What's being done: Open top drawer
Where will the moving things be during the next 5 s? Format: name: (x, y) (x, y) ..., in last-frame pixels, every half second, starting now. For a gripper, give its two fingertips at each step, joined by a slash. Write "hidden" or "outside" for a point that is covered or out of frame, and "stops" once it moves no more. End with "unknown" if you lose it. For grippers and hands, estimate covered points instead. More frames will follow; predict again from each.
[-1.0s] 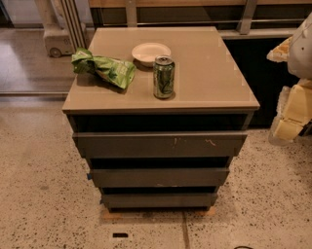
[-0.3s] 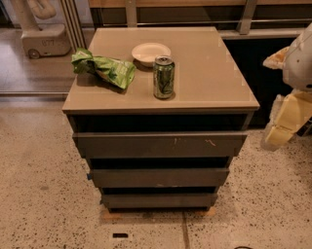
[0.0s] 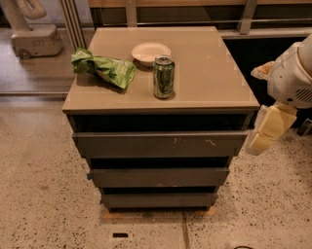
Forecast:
gray drawer: (160, 140) (160, 140) (160, 140) (160, 140) (160, 140) (160, 140) (160, 140) (160, 140) (160, 140) (160, 144) (160, 147)
robot gripper: (252, 73)/(252, 152) (231, 90)/(229, 161) (215, 104)/(214, 168) (200, 116)/(201, 174) (199, 121)/(201, 178) (195, 124)/(198, 179) (189, 124)/(193, 175) (190, 126)/(194, 176) (191, 128)/(194, 177) (191, 133)/(199, 181) (192, 137)/(205, 186)

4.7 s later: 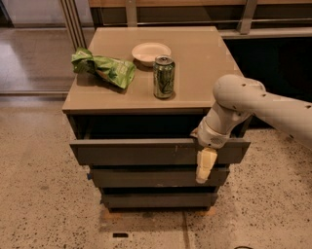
robot gripper: (191, 134)/(200, 182) (192, 138)/(207, 187) (193, 153)/(214, 201) (194, 158)/(217, 205) (198, 153)/(218, 205) (202, 142)/(217, 202) (202, 133)/(214, 195) (200, 126)/(211, 185) (198, 125)/(208, 178) (196, 127)/(206, 176) (195, 134)/(207, 178)

